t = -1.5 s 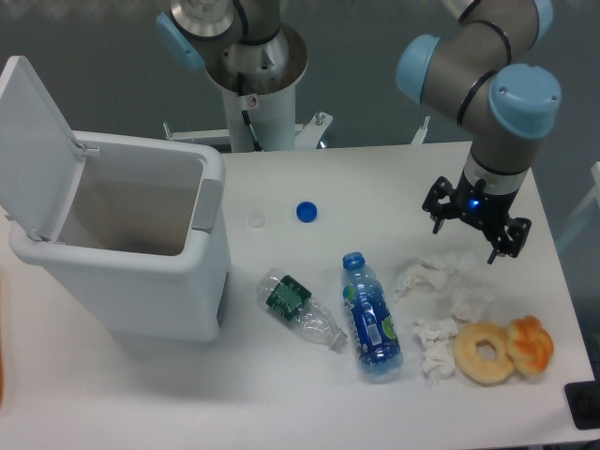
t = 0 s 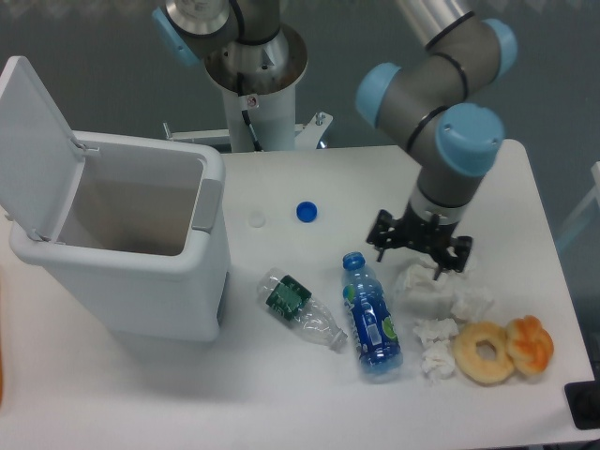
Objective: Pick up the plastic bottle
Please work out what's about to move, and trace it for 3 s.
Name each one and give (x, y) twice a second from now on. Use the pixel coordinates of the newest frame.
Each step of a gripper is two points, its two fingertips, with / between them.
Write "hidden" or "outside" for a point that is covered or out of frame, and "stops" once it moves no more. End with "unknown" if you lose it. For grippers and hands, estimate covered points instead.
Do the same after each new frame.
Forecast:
blue plastic bottle: (371, 317) (371, 318) (370, 321) (369, 324) (374, 325) (392, 330) (403, 333)
black robot gripper: (379, 261)/(436, 279) (355, 263)/(405, 274) (352, 273)/(396, 280) (350, 283)/(386, 287) (356, 284)/(388, 287) (379, 284)/(411, 289) (393, 284)/(426, 290)

